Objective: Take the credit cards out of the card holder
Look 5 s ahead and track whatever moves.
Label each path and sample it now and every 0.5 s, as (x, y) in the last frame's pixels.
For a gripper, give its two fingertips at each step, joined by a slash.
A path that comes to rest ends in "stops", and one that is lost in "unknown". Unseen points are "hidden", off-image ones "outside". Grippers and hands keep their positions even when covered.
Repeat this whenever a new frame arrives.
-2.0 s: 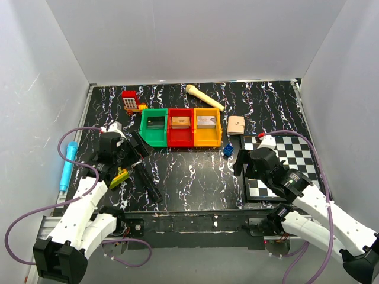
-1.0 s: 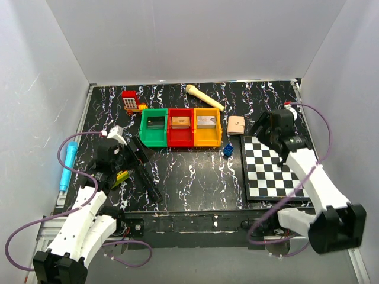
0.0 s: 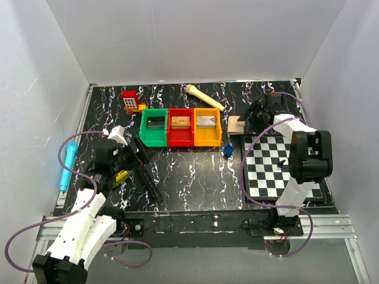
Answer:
robot's right gripper: (239, 120)/(249, 128) (238, 124)/(248, 132) (238, 124)/(245, 129) (236, 124)/(244, 130) (237, 124)/(244, 128) (240, 128)/(240, 128) (235, 125)/(246, 131) (226, 123)/(242, 129) (227, 123)/(243, 128) (226, 125)/(242, 129) (228, 126)/(239, 129)

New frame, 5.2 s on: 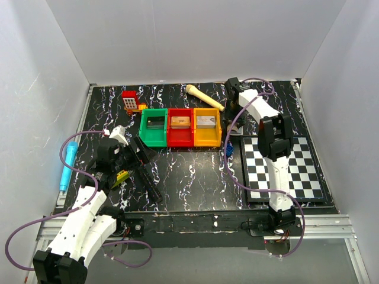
beige card holder: (235, 127) (241, 133) (228, 155) (209, 175) (204, 175) (203, 173) stops
robot's left gripper: (140, 159)/(156, 153) (140, 159)/(156, 153) (144, 159)/(159, 152) (149, 166)/(162, 159) (159, 172)/(172, 167) (173, 175)/(184, 172) (175, 176)/(186, 173) (180, 169)/(191, 166) (190, 169)/(193, 169) (194, 172)/(196, 172) (194, 174)/(195, 173)
robot's right gripper: (229, 126)/(238, 128) (237, 124)/(247, 126) (212, 156)/(223, 155) (197, 174)/(212, 173) (205, 177)/(215, 175) (207, 179)/(211, 179) (202, 182)/(206, 182) (213, 168)/(229, 168) (209, 175)/(216, 177) (206, 178)/(212, 179) (207, 179)/(212, 180)

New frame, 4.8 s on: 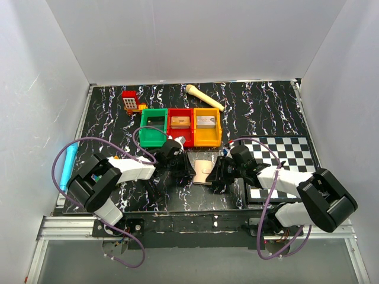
beige card holder: (203, 172) (203, 172) (203, 172) (203, 172) (203, 172) (203, 172) (203, 172) (204, 171) (202, 167) (194, 167) (191, 166)
robot's left gripper: (194, 174)/(195, 173) (194, 174)/(195, 173) (194, 174)/(196, 173) (194, 174)/(196, 173) (194, 174)/(196, 173) (194, 174)/(196, 173) (194, 174)/(196, 174) (193, 174)/(197, 173) (173, 160)/(184, 158) (174, 156)/(181, 161) (181, 160)/(185, 167)
robot's right gripper: (206, 179)/(212, 181) (207, 177)/(213, 179) (207, 177)/(214, 178) (206, 178)/(212, 179) (207, 173)/(213, 174) (206, 175)/(211, 177) (206, 177)/(209, 177) (208, 176)/(208, 176) (208, 173)/(208, 173) (202, 171)/(202, 171) (200, 171)/(200, 171)

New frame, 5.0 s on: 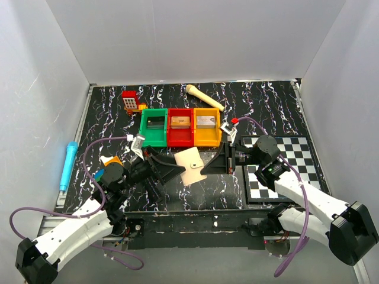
beige card holder: (191, 166) (191, 167) (191, 169) (187, 157) (192, 159) stops
robot's left gripper: (181, 160)/(185, 167) (183, 160)/(184, 165) (184, 162)/(185, 163) (179, 149)/(181, 149) (184, 151)/(186, 151) (184, 154)/(187, 153) (186, 155)/(189, 154) stops
robot's right gripper: (200, 171)/(200, 171) (200, 172)/(200, 172) (200, 173)/(200, 173) (208, 168)/(215, 161) (203, 158)/(218, 151) (196, 157)/(209, 150) (193, 160)/(206, 153) (191, 160)/(204, 152) (192, 159)/(203, 153) (193, 159)/(200, 155) (195, 158)/(196, 157)

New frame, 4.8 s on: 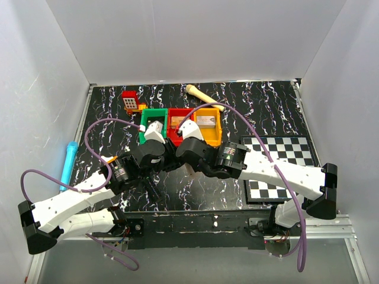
beige card holder: (191, 160) (191, 160) (192, 160) (192, 161) (191, 162) (191, 162) (191, 163) (193, 169) (194, 175) (192, 178) (192, 179)
robot's left gripper: (187, 157)/(189, 156) (187, 157)/(189, 156) (186, 158)/(189, 157) (185, 158)/(187, 157) (184, 158)/(187, 157) (183, 157)/(186, 156) (174, 153)/(176, 153) (187, 162)/(187, 164) (188, 167)/(187, 169) (187, 170)/(185, 172) (187, 170)/(185, 172)
robot's right gripper: (194, 158)/(197, 156) (195, 158)/(195, 158) (195, 158)/(195, 158) (195, 158)/(195, 158) (197, 158)/(197, 158) (204, 157)/(206, 156) (203, 162)/(209, 157) (196, 170)/(200, 164) (207, 166)/(212, 160) (203, 170)/(207, 164) (198, 173)/(201, 166)

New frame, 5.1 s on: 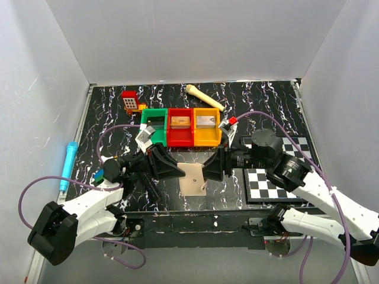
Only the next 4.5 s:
beige card holder: (192, 179) (192, 178) (195, 176) (214, 160) (217, 158) (215, 160) (214, 161) (209, 163) (205, 164) (199, 164)
robot's left gripper: (187, 170)/(185, 172) (187, 168)/(185, 170) (185, 157)/(181, 169) (187, 151)/(196, 153) (192, 157)/(207, 154) (199, 158)/(213, 155) (200, 157)/(211, 156) (191, 158)/(204, 156) (197, 158)/(205, 158) (197, 160)/(198, 160)
robot's right gripper: (196, 174)/(199, 168) (193, 174)/(194, 172) (197, 172)/(198, 172) (216, 156)/(217, 156) (222, 154)/(223, 153) (214, 159)/(215, 159) (214, 161)/(214, 161) (214, 161)/(215, 160) (210, 161)/(211, 161) (206, 163)/(209, 162)

